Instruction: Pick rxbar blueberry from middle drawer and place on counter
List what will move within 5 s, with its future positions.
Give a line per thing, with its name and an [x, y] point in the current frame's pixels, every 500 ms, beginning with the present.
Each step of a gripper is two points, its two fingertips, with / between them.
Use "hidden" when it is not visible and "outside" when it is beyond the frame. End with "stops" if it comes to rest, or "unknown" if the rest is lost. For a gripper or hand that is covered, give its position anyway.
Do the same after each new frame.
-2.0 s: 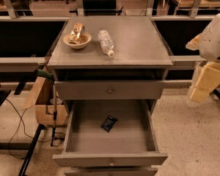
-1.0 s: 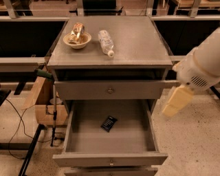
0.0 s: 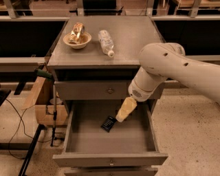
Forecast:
robot gripper with yellow fingers: [118, 120]/[135, 92] [116, 118]/[135, 95] [113, 117]/[135, 98] [110, 116]/[137, 107] [107, 115]/[139, 115] [106, 115]/[138, 115] [106, 114]/[137, 115] [100, 115]/[131, 116] [95, 117]/[124, 118] [94, 117]/[123, 120] [94, 119]/[122, 121]

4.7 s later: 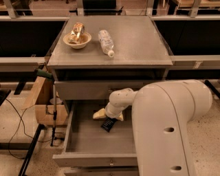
robot gripper with yellow fingers: [94, 118]/[122, 120] [93, 120]/[122, 121] [93, 122]/[121, 122] [94, 124]/[122, 123] [96, 123]/[123, 124] [97, 123]/[125, 125] [97, 123]/[125, 124] [98, 124]/[125, 124] [99, 125]/[126, 124] [101, 128]/[126, 122] [102, 130]/[121, 118]

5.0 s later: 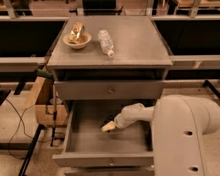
robot gripper with yellow fingers: [102, 130]/[121, 118] [102, 130]/[120, 118] [101, 131]/[118, 117] [102, 133]/[117, 117] [104, 135]/[116, 117] [104, 135]/[116, 117] [103, 136]/[115, 117] [101, 136]/[113, 118] [101, 134]/[111, 118] [101, 130]/[109, 120] [102, 128]/[107, 121]

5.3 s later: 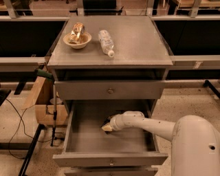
dark blue rxbar snack bar: [109, 125] [112, 126] [115, 125] [121, 121] [128, 113] [129, 104] [128, 100] [127, 80] [129, 59] [133, 44] [137, 36]
robot gripper with yellow fingers: [102, 128]/[108, 121] [105, 129]/[111, 121] [108, 128]/[114, 120] [114, 123]/[120, 116] [120, 115]/[126, 108] [120, 106]/[127, 99] [120, 101]/[126, 95] [118, 83]/[125, 75] [120, 63]/[127, 55] [124, 48]/[131, 39] [129, 41]/[136, 32]

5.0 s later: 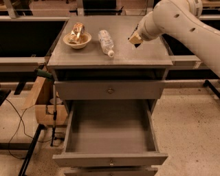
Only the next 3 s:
dark blue rxbar snack bar: [137, 36] [139, 37] [138, 41] [137, 46] [137, 52] stops
robot gripper with yellow fingers: [129, 41]/[136, 32] [130, 42]/[138, 32] [130, 46]/[137, 36] [130, 52]/[139, 36] [129, 58]/[146, 30] [130, 57]/[145, 26] [130, 51]/[145, 16]

